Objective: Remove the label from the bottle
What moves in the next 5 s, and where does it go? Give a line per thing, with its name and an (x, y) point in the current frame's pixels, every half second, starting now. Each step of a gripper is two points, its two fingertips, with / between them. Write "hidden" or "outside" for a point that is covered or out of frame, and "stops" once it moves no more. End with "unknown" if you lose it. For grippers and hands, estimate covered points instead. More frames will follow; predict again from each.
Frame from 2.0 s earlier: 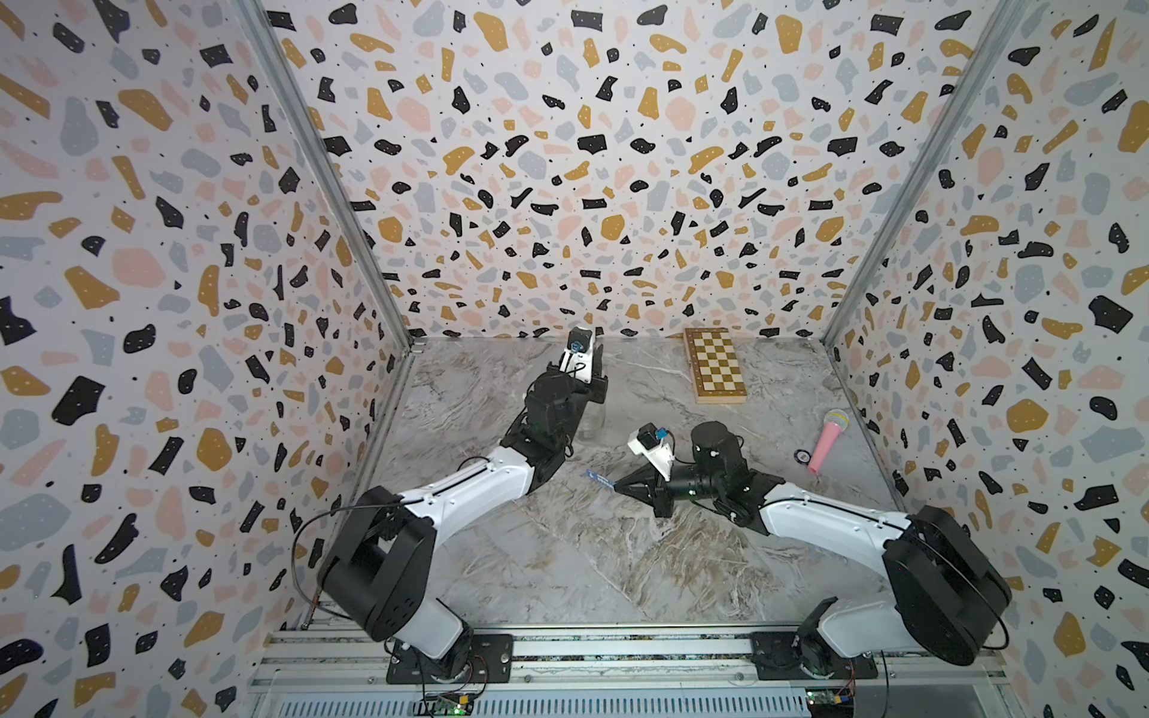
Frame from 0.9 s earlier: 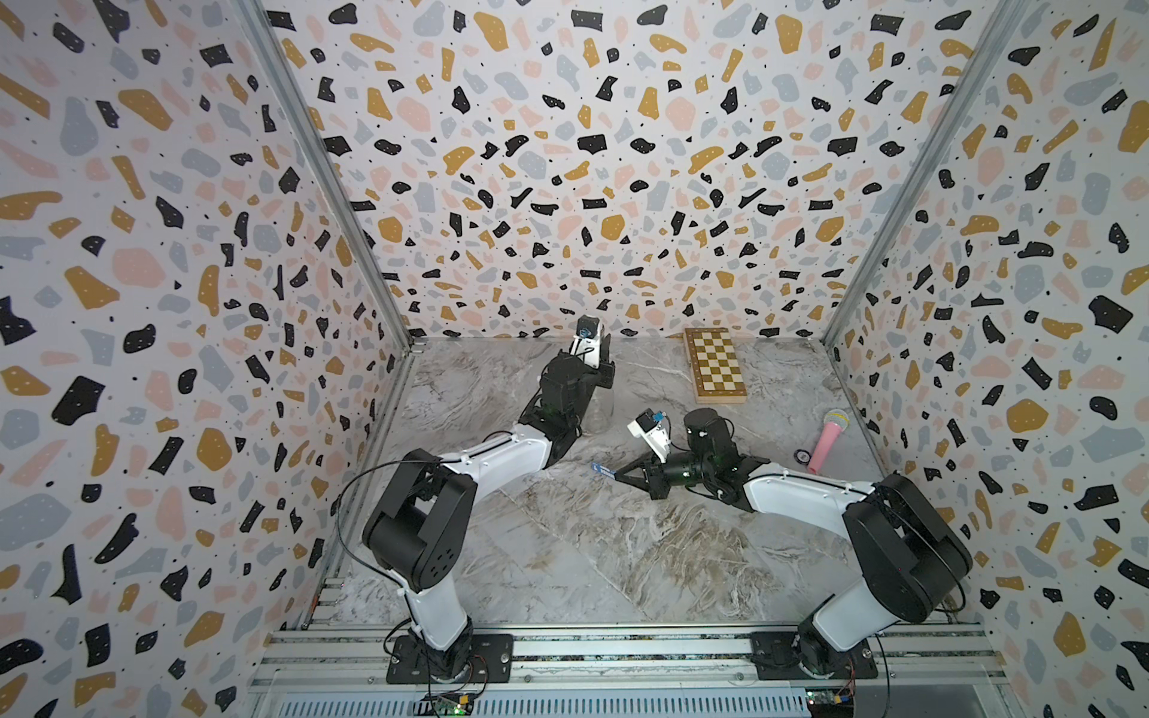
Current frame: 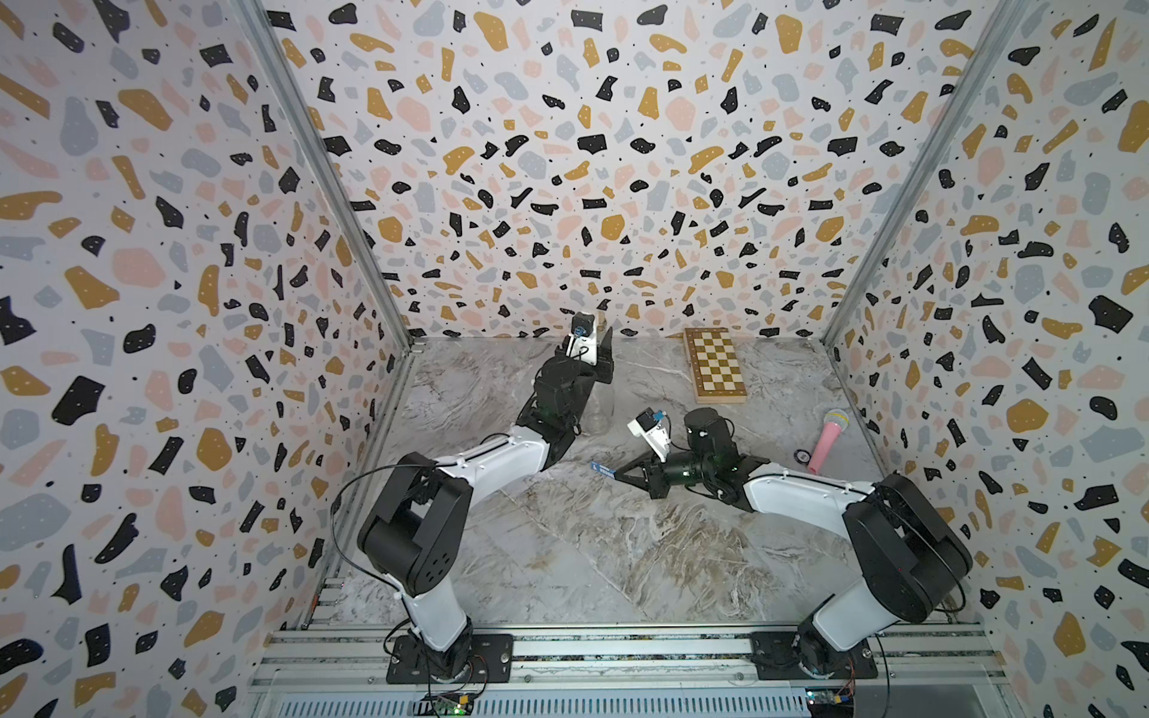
small blue label: (603, 470) (603, 470) (609, 483) (610, 490) (610, 495) (608, 492) (607, 494) (610, 508) (614, 510) stops
robot's left gripper: (592, 325)/(614, 330) (582, 319)/(613, 326) (568, 373)/(601, 385) (563, 420)/(596, 430) (562, 438)/(594, 445) (556, 452)/(587, 458) (565, 471)/(593, 476) (581, 493)/(604, 497) (594, 502)/(613, 506) (600, 506)/(618, 510) (602, 514)/(619, 517)
robot's right gripper: (615, 475)/(616, 475) (615, 475)/(616, 475) (620, 486)/(621, 486) (622, 495)/(622, 495) (621, 499)/(622, 499) (617, 494)/(618, 494) (619, 498)/(619, 497) (620, 509)/(620, 509) stops

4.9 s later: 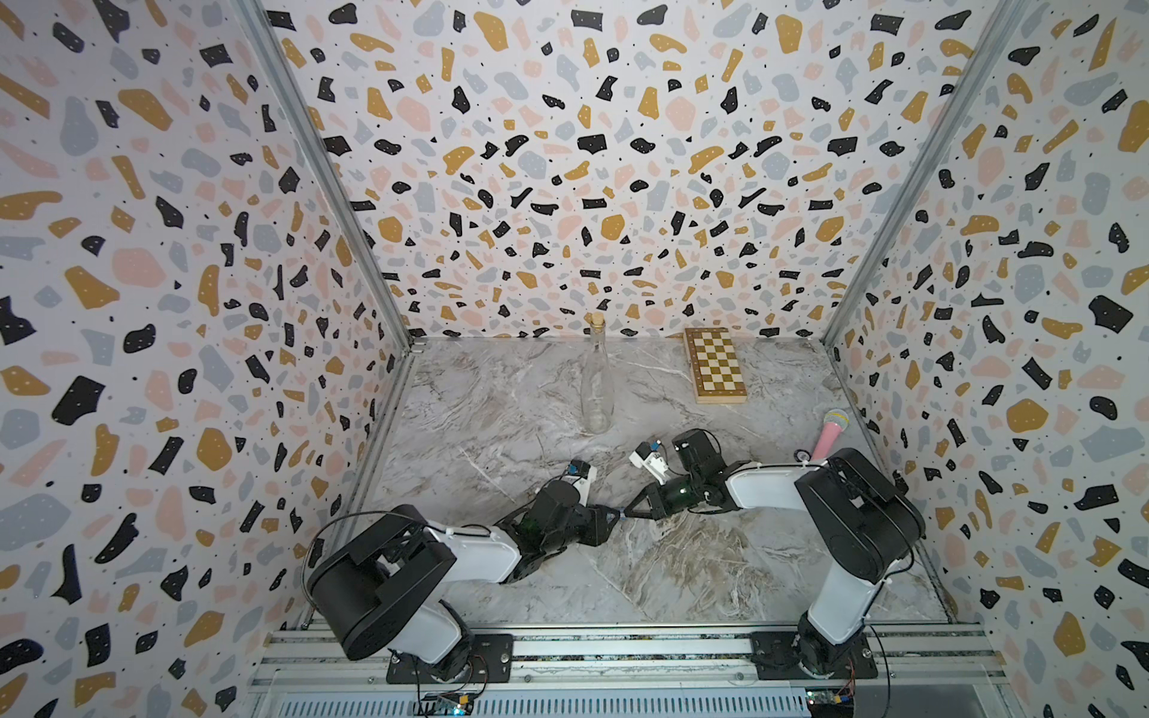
robot's right gripper: (626, 513)/(626, 513) (626, 514)/(627, 514) (626, 515)/(627, 514) (625, 515)/(628, 514) (623, 515)/(632, 513) (626, 510)/(636, 509) (631, 502)/(642, 501) (637, 499)/(648, 498) (631, 503)/(639, 502) (629, 507)/(635, 506) (629, 511)/(634, 510)

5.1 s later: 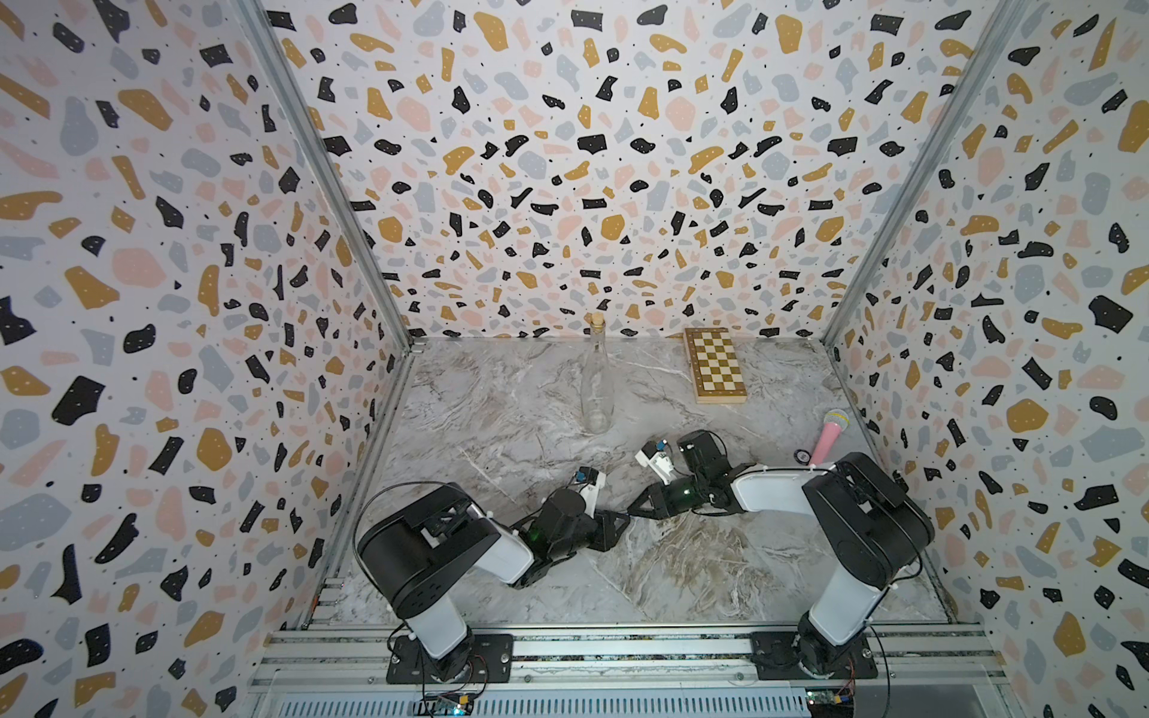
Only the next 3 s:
robot's left gripper: (615, 518)/(629, 521) (614, 519)/(628, 522) (599, 498)/(622, 504) (508, 444)/(553, 455) (467, 449)/(506, 455) (456, 448)/(502, 449) (455, 446)/(501, 446)
robot's right gripper: (628, 512)/(633, 511) (627, 517)/(633, 516) (633, 488)/(640, 485) (709, 449)/(731, 442) (750, 450)/(774, 447) (750, 443)/(785, 440) (746, 443)/(790, 440)

